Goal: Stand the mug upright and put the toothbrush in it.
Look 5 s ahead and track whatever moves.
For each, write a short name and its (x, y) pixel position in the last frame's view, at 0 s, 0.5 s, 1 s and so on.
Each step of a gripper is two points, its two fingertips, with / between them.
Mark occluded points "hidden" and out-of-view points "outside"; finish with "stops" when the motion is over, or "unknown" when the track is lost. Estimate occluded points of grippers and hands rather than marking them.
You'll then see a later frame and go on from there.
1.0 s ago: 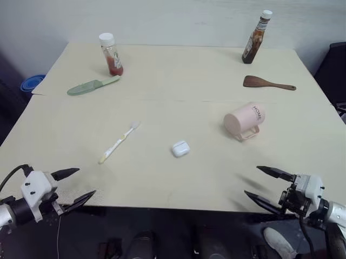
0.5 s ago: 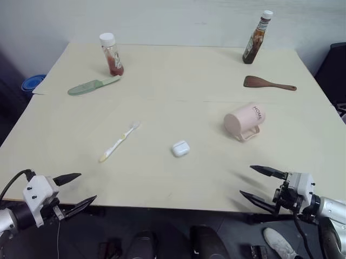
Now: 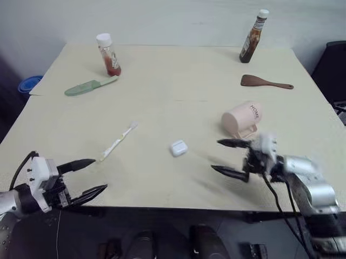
white earbuds case: (180, 148) (180, 148) (243, 152) (304, 156) (314, 165) hidden (315, 163) (313, 162) stops
pink mug: (242, 119) (242, 119) (246, 121) (246, 121) (248, 121) (251, 120) (241, 118) (207, 118) (175, 127) (180, 141) (182, 140)
white and yellow toothbrush: (117, 142) (117, 142) (121, 141) (121, 141) (123, 141) (123, 138) (122, 139) (119, 141) stops
left gripper: (96, 160)/(108, 185) (121, 164)/(130, 191) (137, 159)/(145, 187) (151, 151)/(158, 180) (148, 142)/(156, 168) (140, 132)/(151, 157) (137, 133)/(151, 157) (135, 135)/(148, 160) (131, 136)/(144, 160) (124, 137)/(139, 158) (57, 157)/(77, 173)
right gripper: (217, 141)/(211, 166) (176, 139)/(176, 160) (238, 144)/(234, 160) (306, 147)/(292, 156) (317, 143)/(296, 150) (258, 135)/(256, 138) (245, 126)/(244, 128) (219, 113)/(215, 115) (190, 110)/(186, 112) (200, 110)/(191, 132) (238, 145)/(230, 171)

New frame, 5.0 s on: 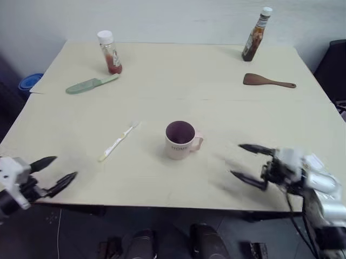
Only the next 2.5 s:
white earbuds case: (311, 161) (316, 166) stops
pink mug: (182, 140) (184, 141) (186, 140) stops
white and yellow toothbrush: (118, 142) (121, 141) (122, 138) (143, 134) (175, 128) (205, 125)
left gripper: (57, 157)/(77, 173) (97, 135)/(114, 149) (119, 138)/(124, 142) (143, 130)/(145, 135) (175, 117)/(179, 128) (196, 103)/(204, 121)
right gripper: (238, 145)/(230, 171) (236, 140)/(227, 171) (232, 147)/(223, 177) (243, 149)/(231, 177) (257, 148)/(240, 172) (264, 147)/(245, 168)

